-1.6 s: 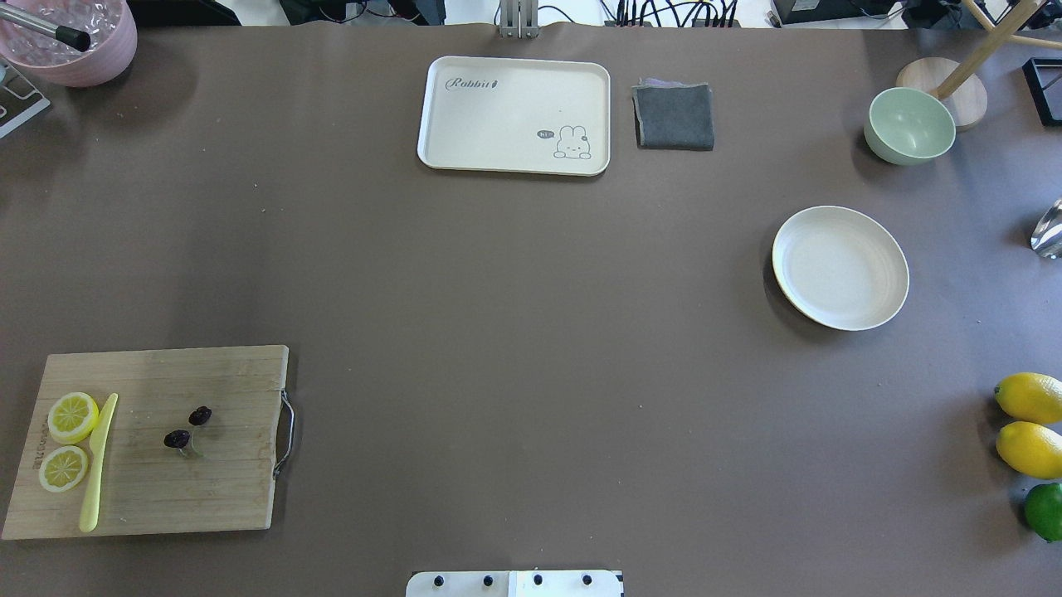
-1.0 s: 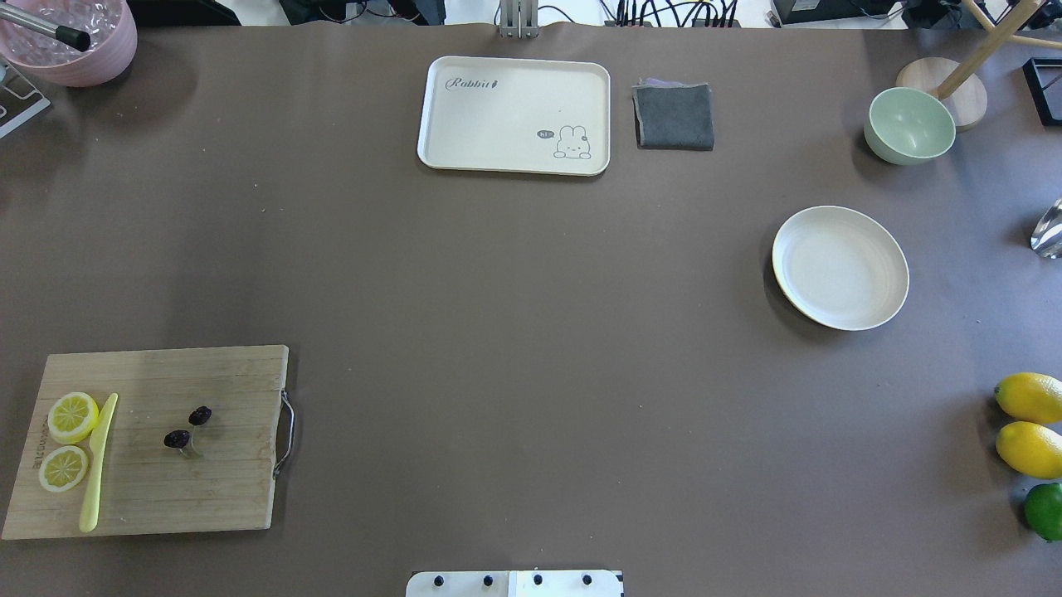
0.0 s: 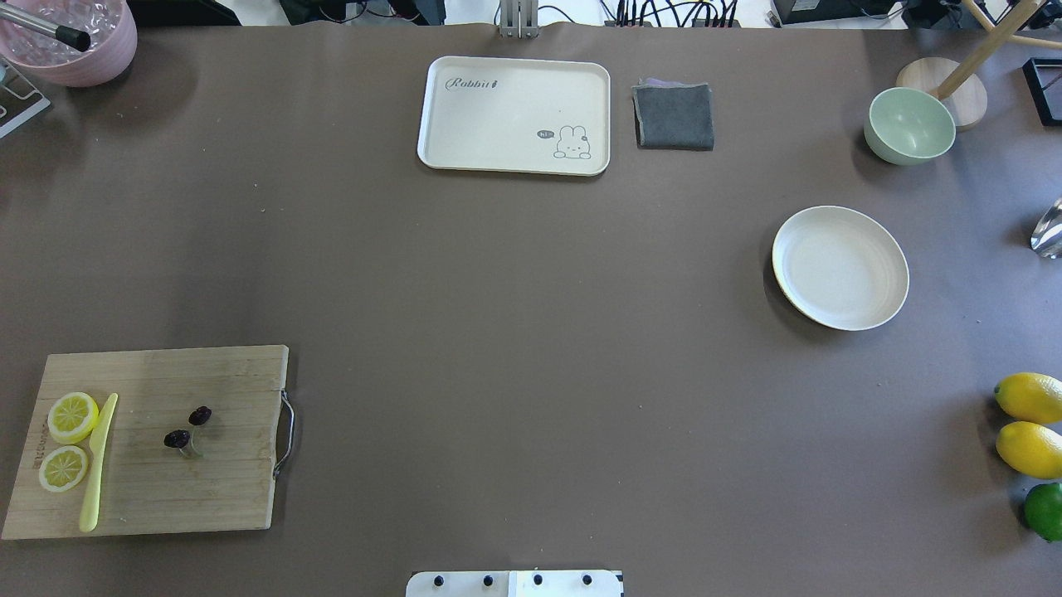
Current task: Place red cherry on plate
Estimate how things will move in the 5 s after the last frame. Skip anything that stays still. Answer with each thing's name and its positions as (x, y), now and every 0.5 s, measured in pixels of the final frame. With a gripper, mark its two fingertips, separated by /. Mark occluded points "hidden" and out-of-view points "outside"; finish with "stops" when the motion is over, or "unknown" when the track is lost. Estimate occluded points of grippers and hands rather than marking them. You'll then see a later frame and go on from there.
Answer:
robot's right gripper: outside outside outside outside outside outside (992, 245)/(1041, 232) (914, 250)/(958, 239) (887, 265)/(922, 254) (886, 271)/(909, 264) (887, 267)/(890, 266)

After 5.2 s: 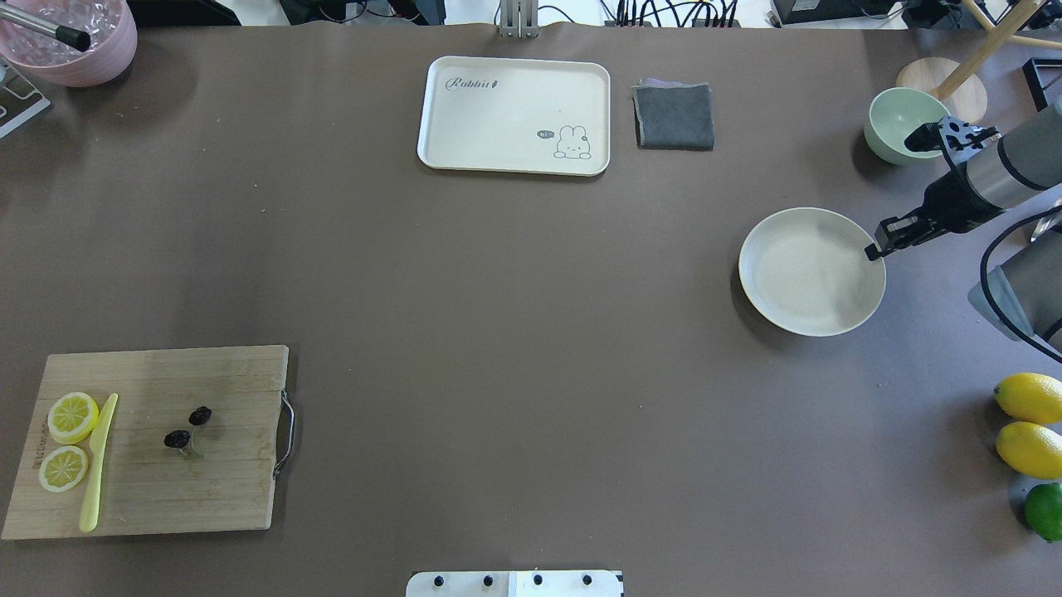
round cream plate: (811, 272) (678, 274) (562, 339) (530, 373) stops
pair of dark red cherries: (188, 429) (188, 429) (188, 429) (188, 429) (187, 430) (184, 431) (183, 430) (225, 405) (363, 353) (458, 351) (541, 348)
robot's left gripper: outside outside/(19, 266) (54, 326)/(110, 323) (131, 380)/(186, 376) (156, 414)/(203, 415) (168, 429)/(198, 431) (184, 428)/(192, 428) (217, 405)/(224, 405) (368, 353)/(374, 352) (511, 336)/(517, 335) (522, 342)/(544, 337)
robot's right gripper: (862, 255)/(864, 254) (733, 268)/(735, 269) (624, 339)/(627, 340) (595, 372)/(599, 372) (575, 363)/(607, 367) (565, 356)/(622, 365) (567, 340)/(624, 352) (583, 314)/(640, 328) (689, 255)/(743, 269) (835, 260)/(886, 263) (879, 266)/(929, 266)

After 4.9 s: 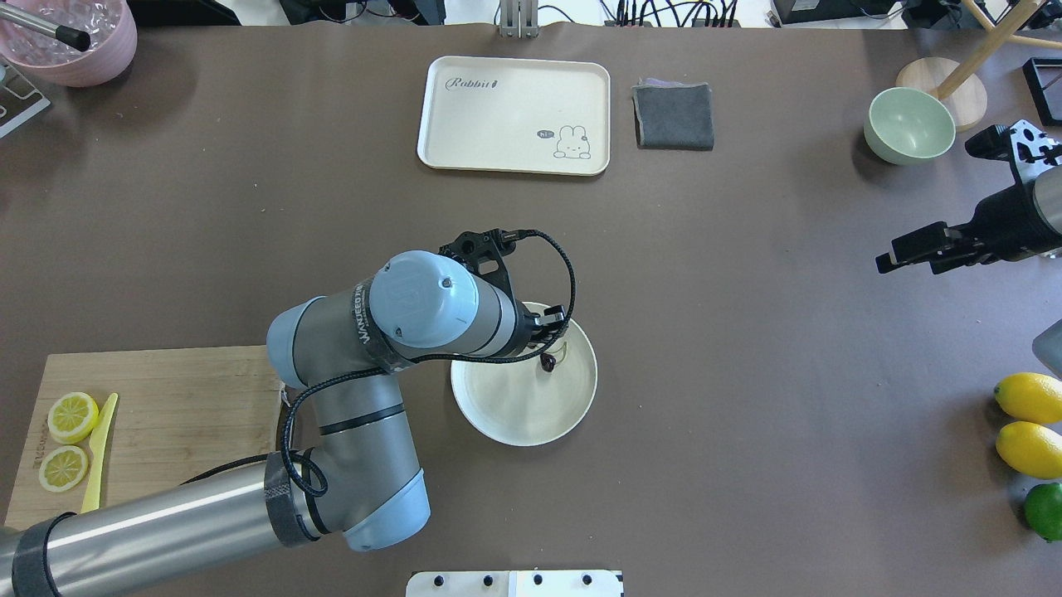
robot's left gripper: (522, 343)/(543, 337) (434, 310)/(495, 296) (209, 227)/(269, 237) outside/(9, 201) outside outside outside outside outside outside outside
robot's right gripper: (878, 266)/(928, 267) (898, 248)/(948, 248) (938, 239)/(989, 236) (1007, 238)/(1060, 228) outside outside outside outside stops

